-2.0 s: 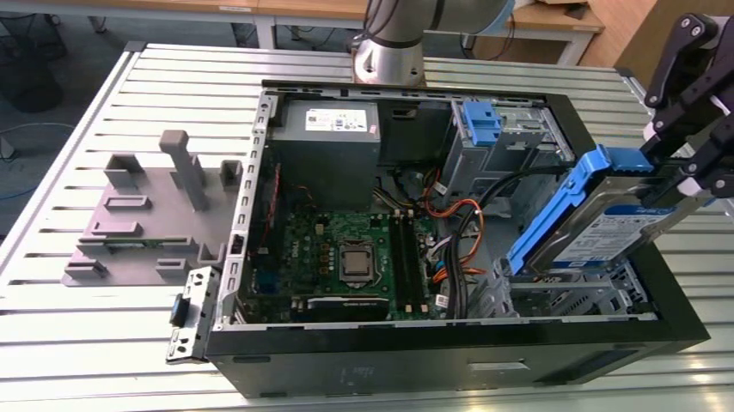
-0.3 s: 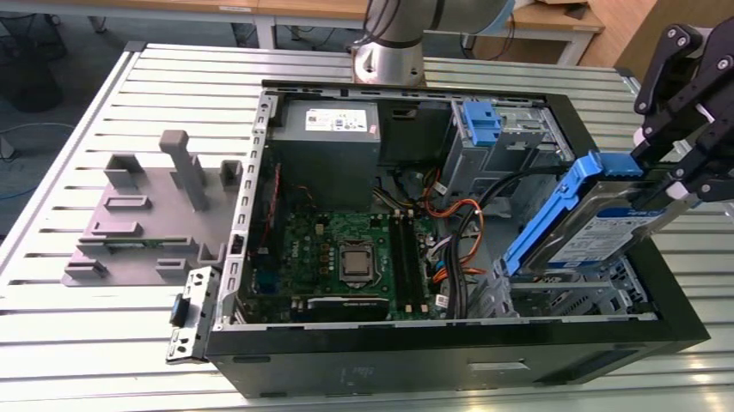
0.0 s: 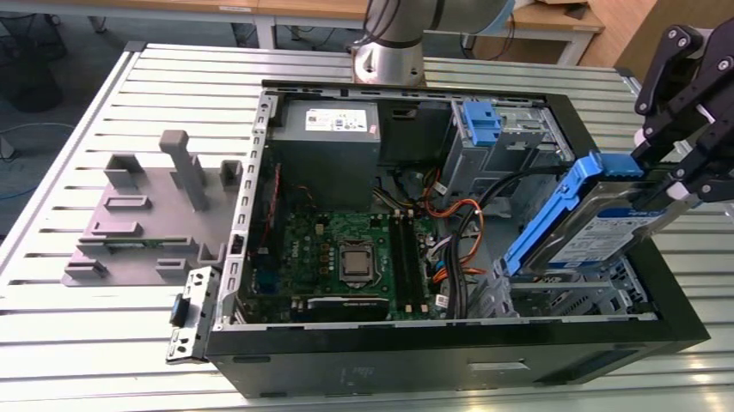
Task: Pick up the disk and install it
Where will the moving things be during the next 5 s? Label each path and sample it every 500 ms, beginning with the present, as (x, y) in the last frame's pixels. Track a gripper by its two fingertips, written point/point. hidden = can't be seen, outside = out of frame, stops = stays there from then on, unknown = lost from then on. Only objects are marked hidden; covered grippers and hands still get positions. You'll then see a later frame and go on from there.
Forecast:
black two-finger gripper: (628, 182)/(640, 204) (628, 183)/(639, 205) (626, 184)/(638, 206) (624, 187)/(635, 208) (623, 188)/(634, 210) (621, 189)/(632, 211) stops

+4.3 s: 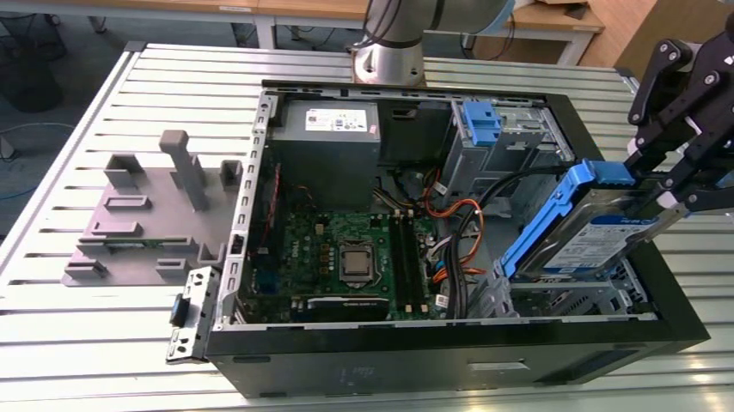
hard disk in blue caddy: (595, 223) (594, 225) (593, 226) (591, 227) (588, 231) (583, 237) (578, 243) (573, 248) (568, 254) (564, 260) (559, 266)
black two-finger gripper: (620, 190)/(631, 212) (619, 192)/(629, 214) (617, 194)/(627, 216) (615, 196)/(626, 218) (611, 201)/(621, 222) (606, 207)/(615, 229) (601, 214)/(609, 235) (595, 220)/(603, 241) (590, 227)/(598, 247) (585, 234)/(593, 254) (580, 241)/(588, 260)

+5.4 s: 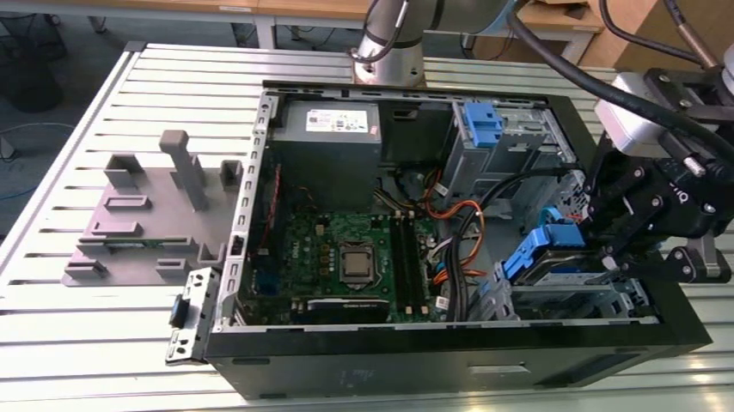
hard disk in blue caddy: (555, 270) (554, 270) (551, 273) (544, 281) (536, 289) (529, 296) stops
black two-finger gripper: (577, 246)/(585, 265) (574, 244)/(586, 268) (571, 241)/(586, 270) (568, 237)/(587, 271) (564, 234)/(588, 273) (561, 230)/(588, 275) (559, 231)/(585, 276) (558, 233)/(581, 279) stops

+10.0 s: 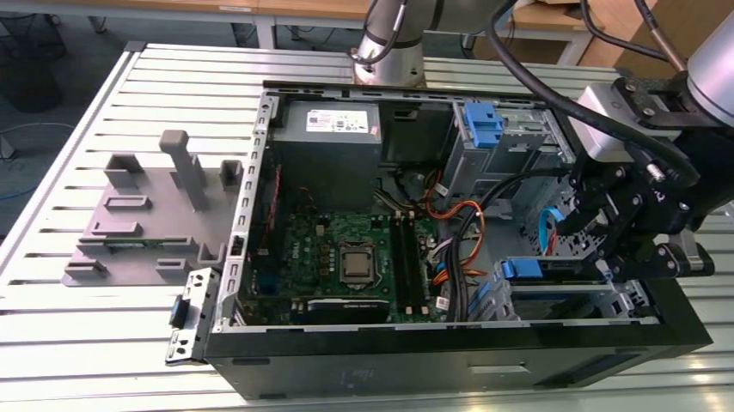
black two-finger gripper: (557, 229)/(579, 270) (557, 228)/(580, 267) (557, 220)/(577, 259) (556, 213)/(575, 252) (557, 213)/(575, 251) (557, 215)/(574, 252) (555, 217)/(572, 255) (553, 219)/(571, 257) (552, 221)/(569, 259) stops

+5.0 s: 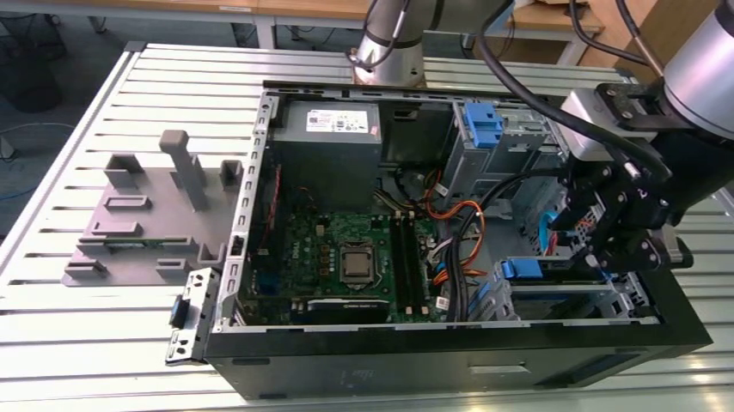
black two-finger gripper: (550, 225)/(569, 264) (553, 230)/(568, 261) (555, 235)/(567, 258) (557, 239)/(565, 255) (559, 243)/(563, 252) (559, 243)/(563, 252) (559, 244)/(563, 253) stops

